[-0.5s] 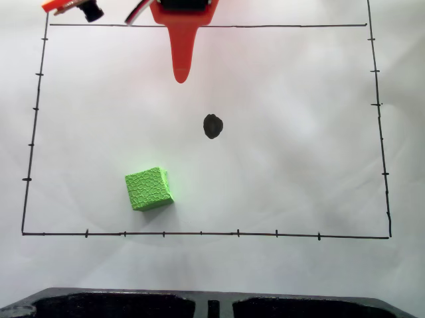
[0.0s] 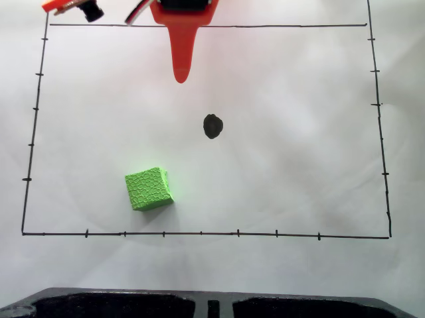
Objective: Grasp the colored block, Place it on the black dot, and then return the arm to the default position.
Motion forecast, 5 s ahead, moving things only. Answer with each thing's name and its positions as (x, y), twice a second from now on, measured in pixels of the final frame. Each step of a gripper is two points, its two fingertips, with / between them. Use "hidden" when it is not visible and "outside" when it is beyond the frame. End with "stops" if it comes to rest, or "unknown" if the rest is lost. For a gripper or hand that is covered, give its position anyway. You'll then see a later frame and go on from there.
green textured block: (149, 189) (149, 189) (149, 189) (149, 189) (149, 189) (149, 189) (149, 189) (149, 189) (149, 189) (147, 170) (181, 127)
gripper: (180, 87)/(180, 87) (188, 90)/(188, 90) (176, 85)/(176, 85) (136, 132)/(136, 132) (125, 154)/(125, 171) (132, 156)/(132, 203) (138, 161)/(137, 206) (156, 176)/(159, 217) (154, 176)/(155, 201) (156, 161)/(155, 181) (187, 117)/(185, 136)

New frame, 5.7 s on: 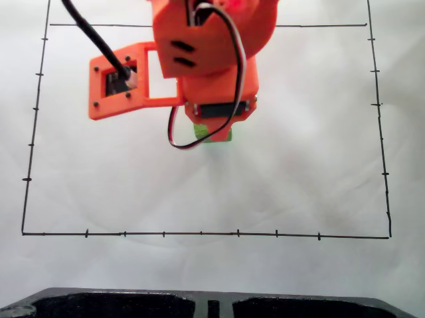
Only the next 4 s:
gripper: (218, 113)/(218, 131) (210, 109)/(211, 145) (216, 90)/(223, 153) (198, 55)/(206, 88) (179, 28)/(179, 28) (172, 71)/(172, 71) (168, 81)/(168, 81) stops

